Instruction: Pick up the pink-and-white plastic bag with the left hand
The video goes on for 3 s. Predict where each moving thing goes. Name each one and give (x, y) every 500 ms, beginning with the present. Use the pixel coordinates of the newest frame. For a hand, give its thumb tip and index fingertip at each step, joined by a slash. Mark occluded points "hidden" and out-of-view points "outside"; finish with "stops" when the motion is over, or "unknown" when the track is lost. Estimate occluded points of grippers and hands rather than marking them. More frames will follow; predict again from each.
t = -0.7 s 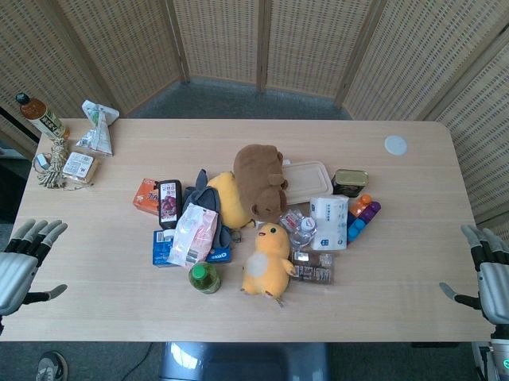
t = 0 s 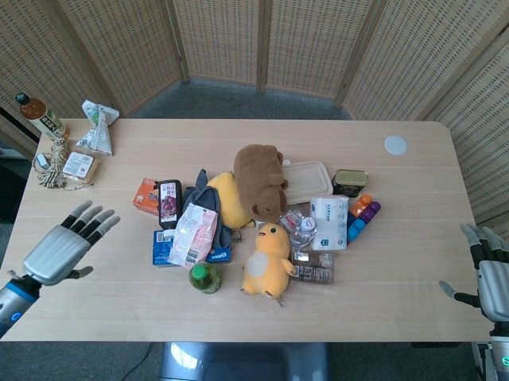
pink-and-white plastic bag: (193, 235) (193, 235) (193, 235) (193, 235) (192, 234) (204, 224) (200, 198)
green bottle: (204, 278) (204, 278) (204, 278) (204, 278) (207, 279) (219, 285) (219, 285)
left robot hand: (91, 269)/(118, 218) (145, 262)/(172, 229) (189, 257)/(217, 237) (194, 258)/(219, 240) (198, 258)/(215, 248) (208, 248)/(226, 231) (203, 226)/(222, 205)
right robot hand: (441, 282)/(462, 225) (446, 280)/(471, 223) (451, 278)/(479, 221) (453, 278)/(483, 221) (453, 278)/(482, 221) (449, 279)/(479, 221) (449, 279)/(478, 221)

